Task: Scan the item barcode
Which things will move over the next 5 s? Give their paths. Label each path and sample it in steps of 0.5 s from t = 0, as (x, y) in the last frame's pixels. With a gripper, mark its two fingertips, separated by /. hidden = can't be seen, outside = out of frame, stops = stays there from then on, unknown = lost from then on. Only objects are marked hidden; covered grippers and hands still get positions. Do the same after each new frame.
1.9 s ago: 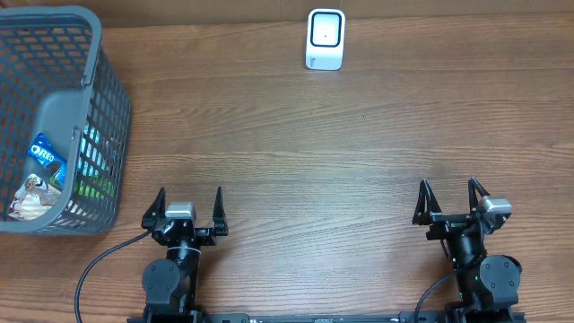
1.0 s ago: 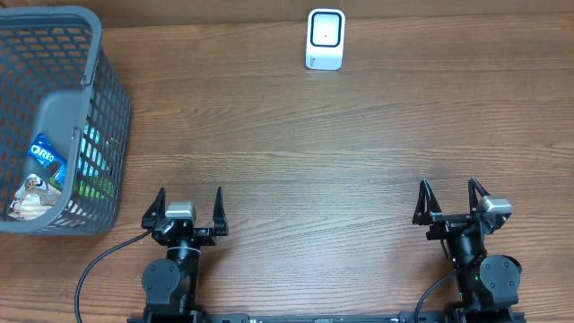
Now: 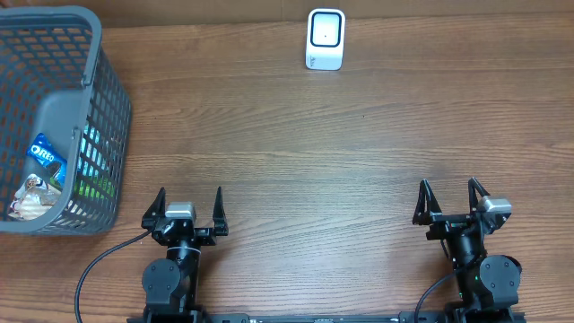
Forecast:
robot's left gripper: (167, 189)/(215, 188) (167, 189)/(215, 188) (167, 189)/(215, 188) (167, 189)/(215, 188) (167, 189)/(215, 188) (167, 189)/(215, 188) (167, 189)/(215, 188) (183, 185)/(230, 192) (165, 168)/(220, 179) (145, 110)/(206, 117) (129, 37)/(195, 52)
robot's right gripper: (423, 183)/(469, 181) (423, 183)/(469, 181) (424, 183)/(469, 181) (423, 183)/(469, 181) (423, 183)/(469, 181) (423, 183)/(469, 181) (423, 183)/(469, 181) (412, 187)/(456, 178) (412, 195)/(456, 176) (421, 157)/(471, 145) (408, 105)/(457, 102)

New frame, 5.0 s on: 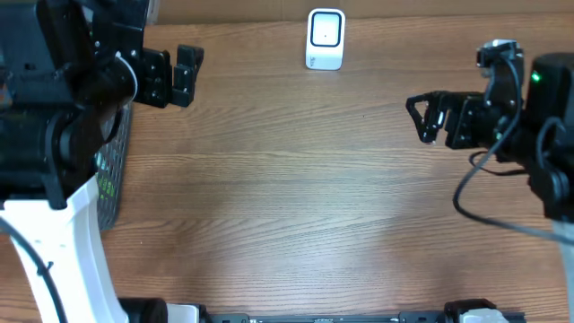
teal snack packet: (89, 153) (89, 153) (89, 152) (89, 151) (86, 148) (73, 134) (57, 123) (46, 118) stops
green Haribo bag: (85, 169) (85, 169) hidden hidden hidden (79, 127) (70, 116) (56, 101) (52, 100) stops
robot's left gripper: (129, 37)/(195, 52) (19, 76)/(81, 55) (5, 144)/(49, 113) (55, 150)/(94, 128) (90, 145)/(108, 136) (73, 120)/(74, 119) (54, 107)/(56, 106) (34, 97)/(36, 96) (33, 100)/(35, 99) (29, 102)/(31, 100) (1, 105)/(3, 104)
robot's right gripper: (408, 105)/(457, 102) (403, 104)/(450, 102) (402, 105)/(449, 104) (398, 102)/(444, 99) (398, 101)/(443, 98) (398, 100)/(443, 97) (398, 102)/(443, 99) (398, 105)/(443, 103) (398, 108)/(443, 106) stops

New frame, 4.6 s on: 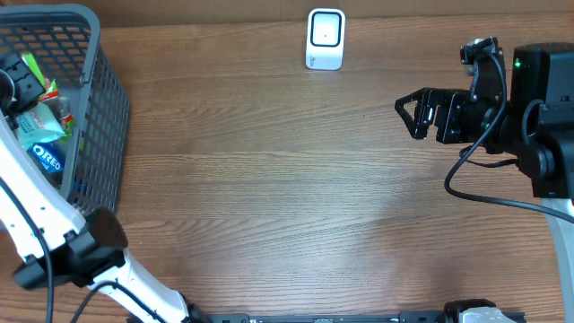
teal snack packet: (39, 121) (45, 122) (52, 122) (61, 120) (65, 119) (74, 108) (120, 90) (233, 98) (294, 132) (307, 145) (309, 152)
green Haribo bag: (48, 100) (51, 99) (54, 97) (59, 96) (62, 95) (69, 111) (72, 141) (73, 148) stops
robot's left gripper: (22, 101)/(24, 100) outside/(2, 105) (36, 97)/(38, 96) (53, 99)/(54, 97) (57, 96)/(59, 95) (64, 92)/(66, 91) (109, 78)/(111, 77) (246, 86)/(247, 86) (309, 126)/(310, 126) (304, 144)/(313, 143) (293, 148)/(307, 145)

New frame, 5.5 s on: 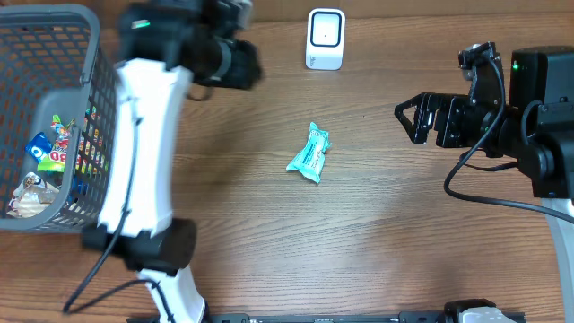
green Haribo bag: (73, 148) (73, 148) (73, 148) (73, 148) (76, 137) (79, 126) (79, 122) (81, 127) (81, 127) (70, 104) (34, 59)
white and brown snack packet: (35, 196) (35, 196) (35, 196) (35, 196) (31, 187) (30, 185) (30, 185) (31, 184) (33, 183) (33, 183) hidden
robot's left gripper: (229, 72)/(252, 73) (43, 97)/(86, 76) outside/(17, 103) (43, 149)/(73, 123) (73, 151)/(97, 131) (94, 142)/(94, 142) (51, 115)/(81, 92) (81, 106)/(109, 95) (99, 121)/(100, 120) (80, 100)/(80, 100) (25, 51)/(25, 51)

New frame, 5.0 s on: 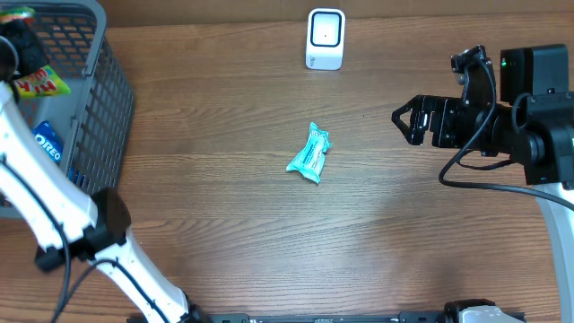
green Haribo bag: (34, 59) (148, 83) (243, 107) (261, 131) (275, 151) stops
robot's left gripper: (25, 51)/(25, 51) (145, 44)/(146, 44) (264, 109)/(264, 109) (272, 142)/(282, 142) (250, 85)/(262, 85) (117, 80)/(136, 76) (4, 156)/(30, 138) (5, 156)/(26, 139) (7, 157)/(26, 140) (23, 170)/(45, 150) (12, 189)/(51, 155)

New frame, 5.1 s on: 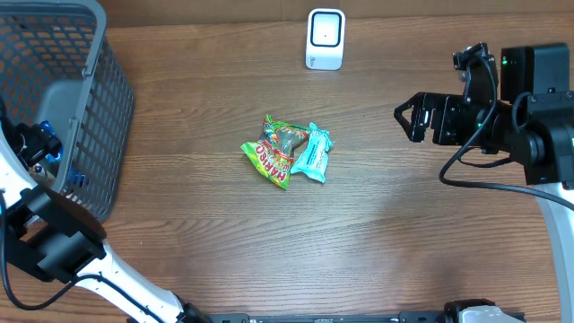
white and brown snack packet: (33, 183) (39, 186) (43, 189) (43, 192) (43, 192) hidden hidden hidden hidden (40, 90) (90, 38)
blue Oreo pack: (56, 154) (56, 152) (56, 151) (56, 151) (56, 151) (56, 150) (58, 148) (62, 146) stops
robot's left gripper: (14, 192)/(53, 159) (33, 205)/(71, 176) (52, 189)/(54, 188) (52, 170)/(52, 170) (5, 161)/(32, 135) (48, 191)/(74, 166) (72, 213)/(94, 192) (87, 207)/(89, 205) (42, 162)/(45, 159) (21, 94)/(24, 91) (145, 58)/(149, 57)

